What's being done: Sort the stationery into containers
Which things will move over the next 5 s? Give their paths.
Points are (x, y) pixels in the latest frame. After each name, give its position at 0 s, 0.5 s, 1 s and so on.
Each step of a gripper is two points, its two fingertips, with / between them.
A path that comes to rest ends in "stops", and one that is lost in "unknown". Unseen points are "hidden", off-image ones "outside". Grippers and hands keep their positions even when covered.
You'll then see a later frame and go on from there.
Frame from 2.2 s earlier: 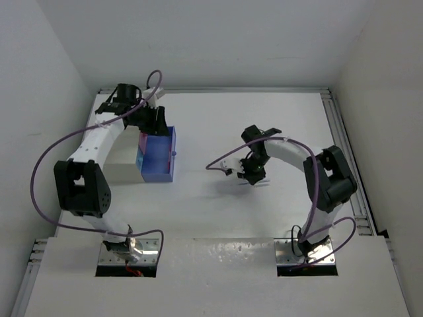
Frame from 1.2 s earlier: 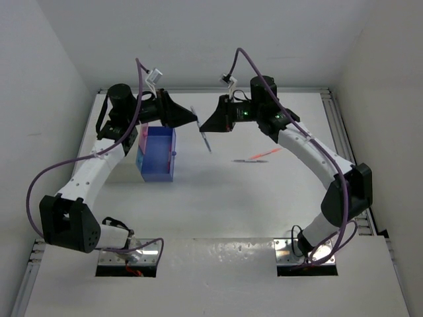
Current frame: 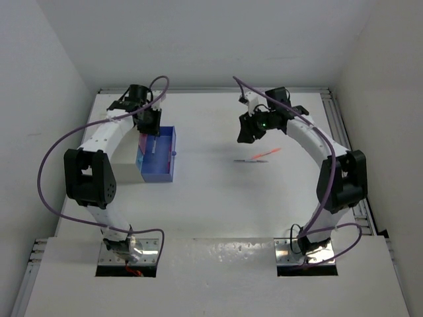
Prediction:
blue and white pen: (155, 141) (157, 150) (160, 157) stops
dark grey pen: (251, 161) (251, 161) (251, 163) (242, 157) (221, 142) (204, 133) (196, 134) (177, 138) (158, 144) (158, 152) (158, 155)
robot's left gripper: (158, 134)/(159, 134) (156, 135)/(162, 136) (158, 133)/(164, 135) (160, 130)/(166, 132) (180, 128)/(185, 131) (194, 126)/(201, 130) (198, 129)/(201, 131) (181, 126)/(181, 126) (157, 139)/(159, 139) (154, 142)/(163, 142) (156, 142)/(165, 142)
robot's right gripper: (238, 140)/(244, 135) (243, 161)/(245, 156) (243, 165)/(244, 160) (240, 166)/(240, 165) (217, 131)/(217, 131) (201, 123)/(201, 123) (193, 125)/(193, 125) (204, 117)/(208, 118) (237, 136)/(247, 132) (255, 140)/(268, 142) (260, 143)/(275, 146)

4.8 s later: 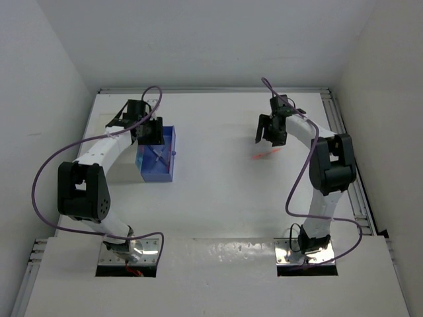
orange pen: (266, 154) (266, 154) (266, 154) (265, 156) (256, 156) (233, 150) (209, 147) (200, 144) (168, 142) (162, 150) (153, 157)
robot's left gripper: (155, 142)/(164, 142) (156, 142)/(166, 142) (156, 142)/(166, 142) (158, 142)/(167, 143) (171, 139)/(179, 140) (194, 136)/(198, 138) (203, 138)/(205, 139) (202, 136)/(203, 136) (166, 123)/(168, 123) (157, 139)/(159, 139) (156, 135)/(167, 137)
robot's right gripper: (258, 142)/(272, 145) (260, 144)/(275, 148) (261, 151)/(275, 154) (266, 155)/(270, 156) (259, 162)/(260, 162) (224, 145)/(224, 145) (206, 148)/(206, 147) (202, 148)/(203, 146) (224, 131)/(232, 128) (232, 141)/(241, 139) (241, 141)/(251, 141)

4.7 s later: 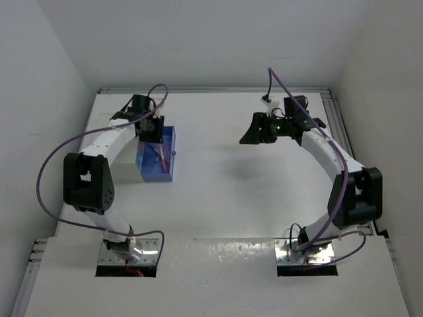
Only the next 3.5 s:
blue and white pen: (159, 158) (159, 158) (156, 158) (153, 158) (150, 158) hidden hidden hidden
dark grey pen: (158, 155) (158, 155) (155, 155) (152, 155) (149, 155) hidden hidden hidden
orange pen: (162, 155) (145, 159) hidden hidden hidden hidden hidden hidden
blue drawer: (159, 154) (159, 154) (156, 154) (153, 154) (149, 154) (135, 154) stops
red pen: (169, 158) (169, 158) (167, 158) (164, 158) (161, 158) hidden hidden hidden
robot's left gripper: (155, 141)/(162, 142) (147, 112)/(150, 113) (125, 126)/(125, 126) (126, 135)/(126, 135) (128, 137)/(129, 137) (130, 135)/(130, 135) (134, 134)/(137, 134) (159, 122)/(177, 130)
robot's right gripper: (240, 142)/(250, 141) (230, 134)/(238, 133) (189, 150)/(190, 150) (174, 158)/(174, 158) (163, 159)/(164, 159) (146, 162)/(147, 162) (163, 158)/(163, 158) (243, 122)/(259, 120)

